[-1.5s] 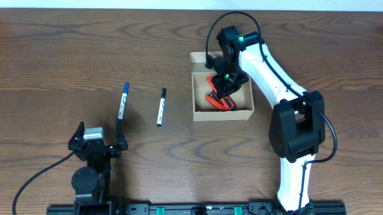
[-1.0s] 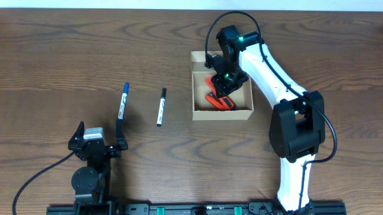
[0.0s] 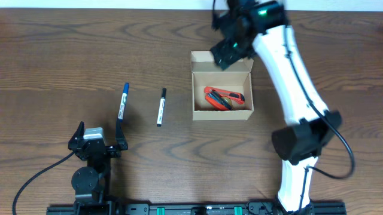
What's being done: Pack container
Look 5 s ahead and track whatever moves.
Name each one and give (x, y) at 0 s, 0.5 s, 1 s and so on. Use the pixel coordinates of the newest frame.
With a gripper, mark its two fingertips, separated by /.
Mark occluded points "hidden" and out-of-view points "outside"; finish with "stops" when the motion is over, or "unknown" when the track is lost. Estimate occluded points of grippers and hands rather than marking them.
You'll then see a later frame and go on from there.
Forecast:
robot's left gripper: (84, 123)/(116, 120) (84, 123)/(116, 120) (84, 123)/(116, 120) (93, 120)/(125, 120) (106, 112)/(140, 126) (76, 100)/(117, 108) (92, 97)/(124, 97) (99, 105)/(127, 100) (103, 110)/(130, 106) (104, 98)/(131, 96) (107, 103)/(133, 102)
robot's right gripper: (222, 59)/(247, 44) (336, 21)/outside (355, 49)/outside (349, 55)/outside stops

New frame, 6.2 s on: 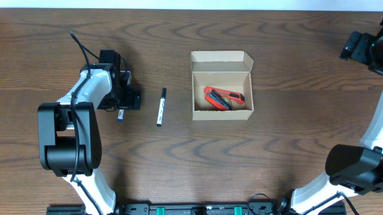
blue-capped marker: (123, 102) (123, 102) (124, 102) (135, 86) (166, 55) (212, 66) (216, 84) (216, 86) (215, 91) (216, 92) (224, 86)
robot's left gripper: (113, 106)/(137, 108) (112, 105)/(136, 107) (124, 105)/(125, 105) (130, 102)/(131, 102) (175, 49)/(176, 49) (215, 68)/(215, 69) (215, 85)/(215, 85) (214, 88)/(215, 88) (214, 92)/(214, 92) (212, 90)/(216, 93) (211, 86)/(218, 91)

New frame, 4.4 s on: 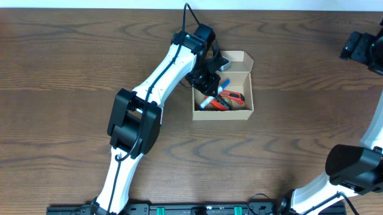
blue-capped marker: (214, 94) (224, 86) stops
robot's left gripper: (212, 91)/(216, 94) (211, 88)/(217, 92) (198, 52)/(207, 57) (142, 51)/(167, 58) (153, 51)/(182, 62) (142, 73)/(170, 81) (139, 95)/(165, 98) (142, 100)/(168, 103) (144, 102)/(169, 106) (141, 111)/(166, 115) (150, 106)/(173, 109)

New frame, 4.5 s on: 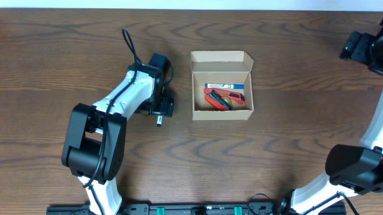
black-capped marker: (162, 107) (162, 107) (162, 107) (162, 107) (163, 96) (176, 76) (189, 69) (201, 72) (213, 74) (217, 78) (216, 84)
robot's left gripper: (141, 111)/(166, 115) (150, 106)/(173, 109) (151, 108)/(174, 111) (161, 109)/(164, 110) (162, 105)/(163, 105) (172, 67)/(173, 67) (201, 69)/(202, 69) (211, 69)/(212, 69) (213, 74)/(214, 74) (221, 83)/(221, 83) (216, 90)/(217, 90)

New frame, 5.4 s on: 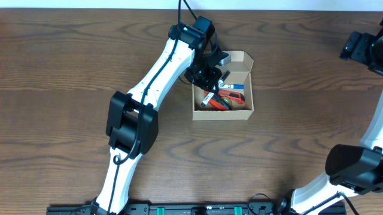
black-capped marker: (215, 88) (215, 91) (212, 91) (219, 90) (224, 90) stops
robot's left gripper: (215, 89)/(216, 89) (214, 92)/(215, 92) (212, 91)/(213, 91) (211, 89)/(214, 91) (210, 68)/(216, 71) (143, 18)/(153, 20) (92, 5)/(104, 3) (115, 27)/(116, 27) (137, 35)/(138, 35) (153, 55)/(154, 55) (166, 53)/(166, 53)
robot's right gripper: (349, 55)/outside (349, 55)/outside (349, 55)/outside (349, 55)/outside (349, 55)/outside (349, 55)/outside (351, 51)/outside (348, 18)/(364, 28) (318, 36)/(318, 36) (298, 45)/(298, 45) (276, 45)/(276, 45)

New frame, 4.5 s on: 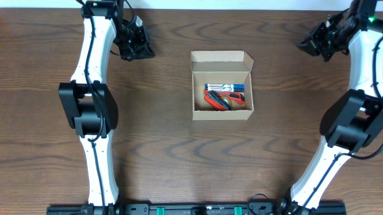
cardboard box with hinged lid: (222, 86) (222, 86) (222, 86) (222, 86) (222, 86) (222, 85) (222, 85) (221, 85) (221, 84) (221, 82) (222, 78)
robot's left gripper: (153, 55)/(154, 55) (166, 53)/(166, 53) (167, 55)/(167, 54) (177, 64)/(178, 63) (181, 64)/(181, 64) (181, 64)/(181, 64) (183, 69)/(184, 69) (185, 69)/(185, 68) (186, 67)/(187, 67) (189, 67)/(189, 67) (191, 59)/(192, 59)
robot's right gripper: (298, 45)/(298, 45) (276, 45)/(276, 45) (268, 55)/(268, 55) (265, 57)/(265, 57) (258, 68)/(258, 68) (248, 66)/(248, 66) (247, 66)/(247, 66) (247, 66)/(247, 66) (246, 63)/(246, 63) (243, 64)/(243, 64) (242, 57)/(242, 57)

